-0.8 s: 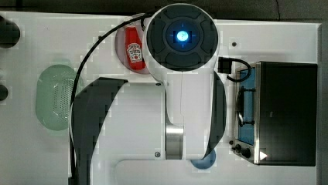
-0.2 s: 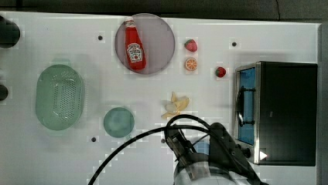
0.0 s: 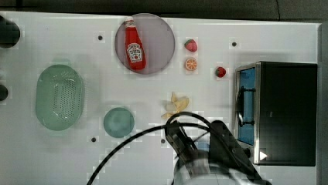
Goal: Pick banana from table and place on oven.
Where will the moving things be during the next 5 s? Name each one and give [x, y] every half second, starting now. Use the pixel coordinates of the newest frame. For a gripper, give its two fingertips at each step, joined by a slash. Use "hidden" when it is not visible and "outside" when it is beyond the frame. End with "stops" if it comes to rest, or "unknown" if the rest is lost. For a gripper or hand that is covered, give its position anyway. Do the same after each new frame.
peeled toy banana: [176, 106] hidden hidden hidden hidden hidden hidden [205, 85] [251, 87] [284, 100] [294, 107]
gripper: [201, 166]/[178, 131] [186, 125]/[169, 101] [181, 125]/[167, 106] [183, 116]/[171, 98] [182, 120]/[173, 107] [182, 111]/[178, 104] [181, 115]/[176, 107] [195, 103]/[187, 90] [250, 98]/[243, 86] [306, 123]/[298, 113] [309, 124]/[300, 113]

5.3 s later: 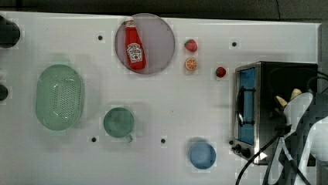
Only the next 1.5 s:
peeled toy banana: [290, 105] [279, 108] [279, 108] hidden
gripper: [304, 126]/[291, 110] [309, 130]/[288, 109] [288, 124]/[265, 99] [195, 110]/[173, 81]

